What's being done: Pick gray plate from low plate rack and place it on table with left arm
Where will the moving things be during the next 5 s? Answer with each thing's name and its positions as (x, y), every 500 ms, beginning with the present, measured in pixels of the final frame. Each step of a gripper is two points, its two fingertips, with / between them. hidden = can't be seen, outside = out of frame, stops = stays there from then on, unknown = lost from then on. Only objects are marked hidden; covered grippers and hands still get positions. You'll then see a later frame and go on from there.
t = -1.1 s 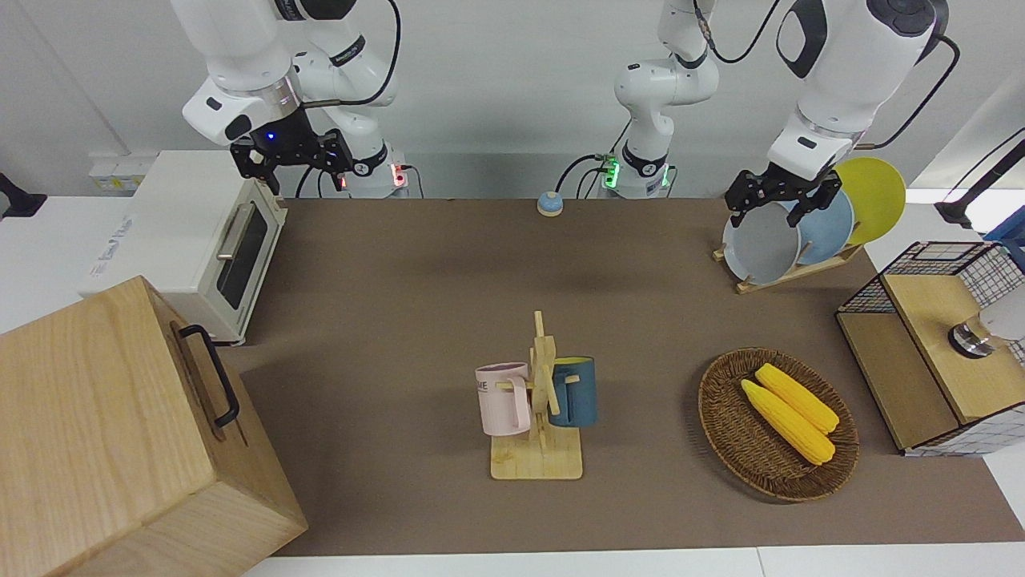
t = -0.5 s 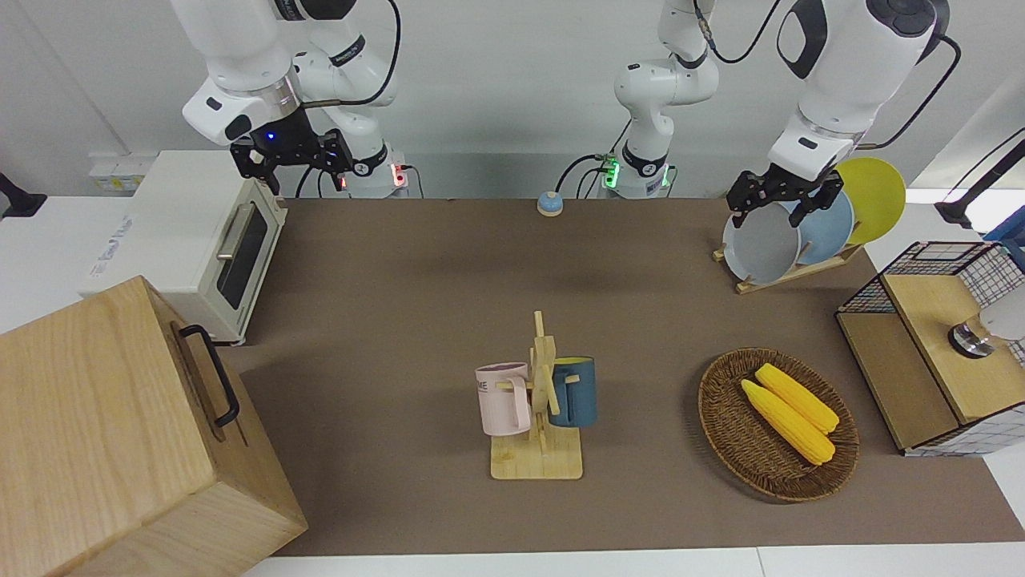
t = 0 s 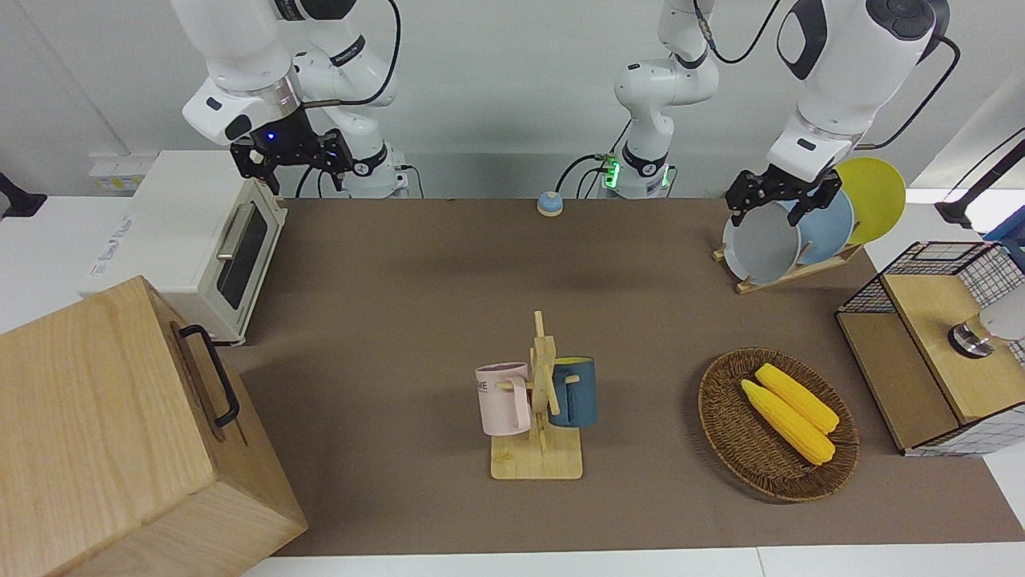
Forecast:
robot's left gripper: (737, 223)/(789, 221) (729, 208)/(779, 206) (720, 195)/(768, 193) (726, 194)/(771, 191) (784, 194)/(824, 187) (798, 202)/(837, 192) (783, 222)/(821, 212) (773, 232)/(812, 222) (775, 234)/(798, 228) (784, 232)/(789, 231) (791, 226)/(797, 224)

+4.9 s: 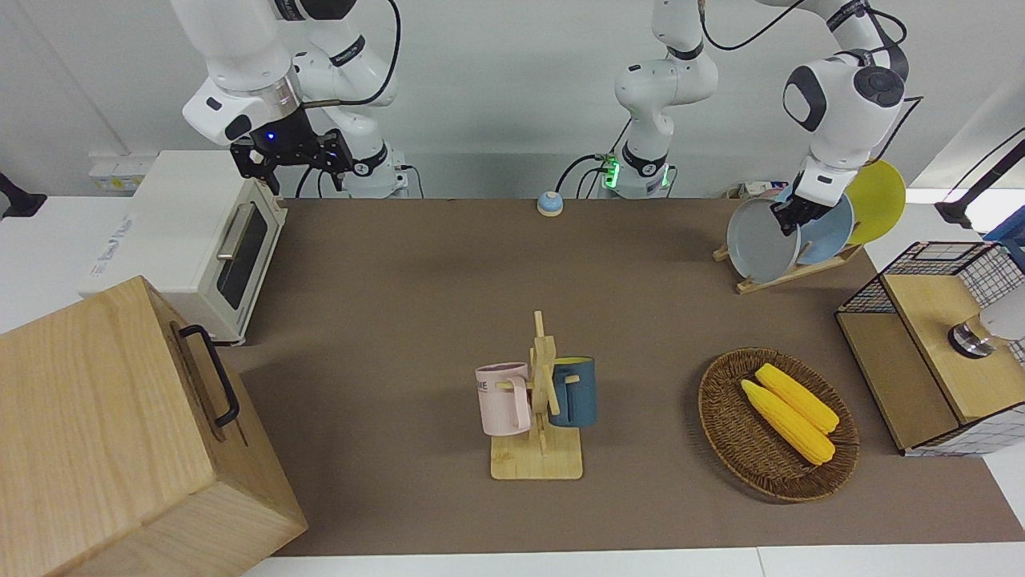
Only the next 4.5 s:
gray plate: (766, 239) (776, 216) (771, 208) (717, 217) (682, 231) (665, 245) (648, 259) (643, 265) stops
robot's left gripper: (786, 231)/(792, 229) (803, 204)/(810, 202) (800, 195)/(806, 194) (745, 211)/(751, 211) (688, 226)/(694, 227) (676, 254)/(681, 256) (669, 265)/(674, 268) (667, 261)/(689, 271) (678, 263)/(701, 272) (709, 252)/(745, 258)

